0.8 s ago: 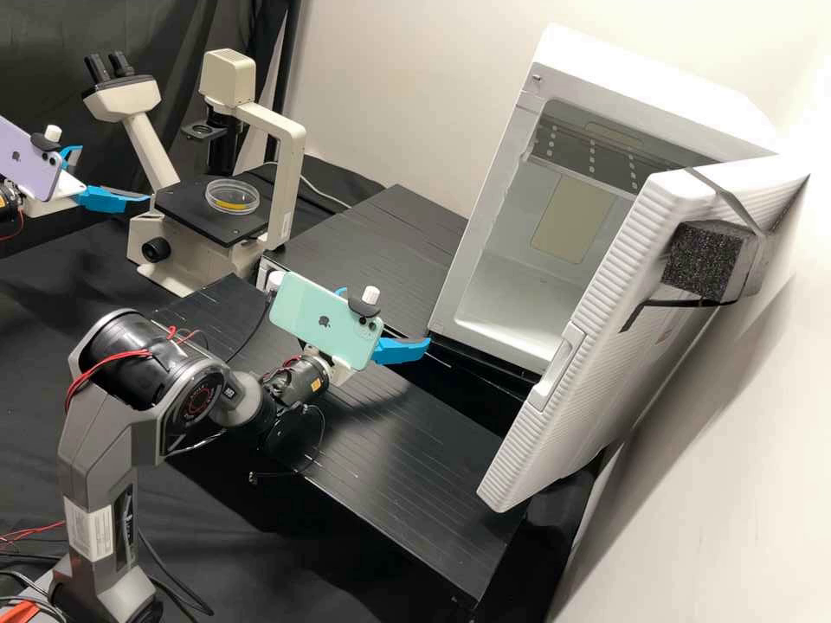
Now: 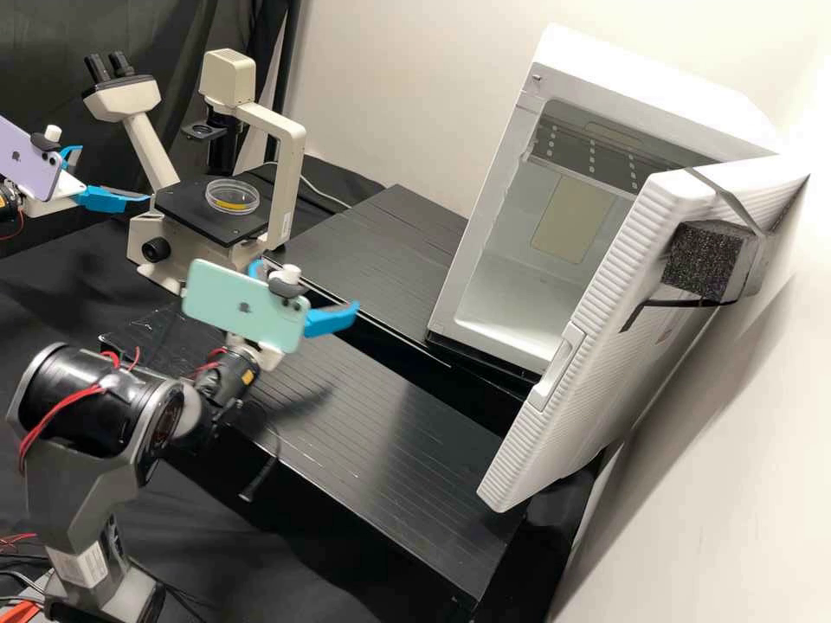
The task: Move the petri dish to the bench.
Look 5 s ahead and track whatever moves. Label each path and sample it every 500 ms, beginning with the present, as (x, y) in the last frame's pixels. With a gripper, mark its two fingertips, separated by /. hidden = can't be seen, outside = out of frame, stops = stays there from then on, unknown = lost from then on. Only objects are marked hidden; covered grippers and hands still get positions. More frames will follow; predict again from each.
robot's right gripper: (358, 312)/(240, 262) (291, 228)/(157, 196) (267, 205)/(143, 179) (262, 202)/(146, 178) (263, 222)/(156, 189) (267, 220)/(162, 183) (265, 221)/(162, 186) (267, 226)/(167, 193) (254, 219)/(195, 199) stops

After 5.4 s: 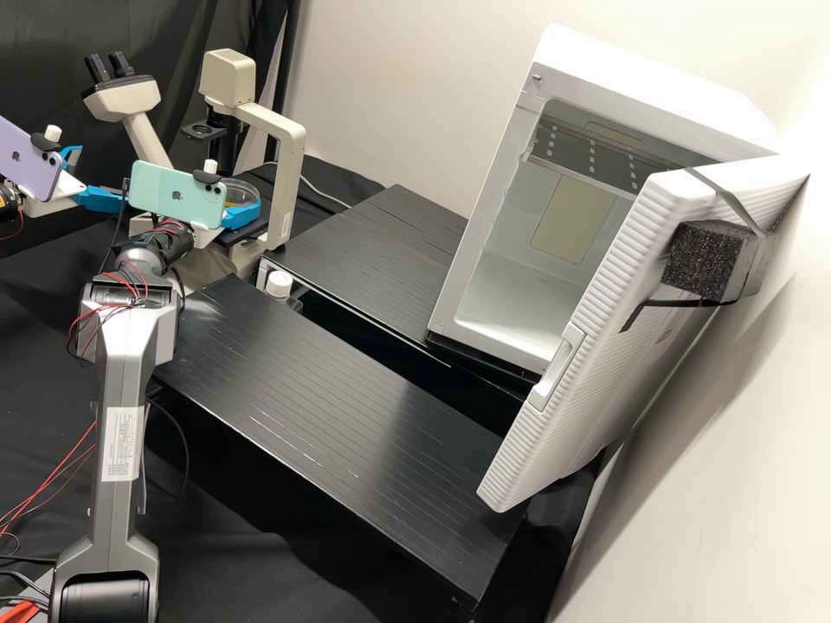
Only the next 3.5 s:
clear petri dish with yellow contents: (234, 199) (238, 202) (243, 204) (267, 266) (309, 344) (328, 375) (328, 380) (327, 382)
robot's right gripper: (257, 222)/(198, 202) (262, 214)/(199, 196) (269, 210)/(200, 188) (288, 268)/(216, 241) (337, 360)/(273, 327) (351, 390)/(291, 353) (359, 424)/(259, 354) (355, 424)/(255, 351)

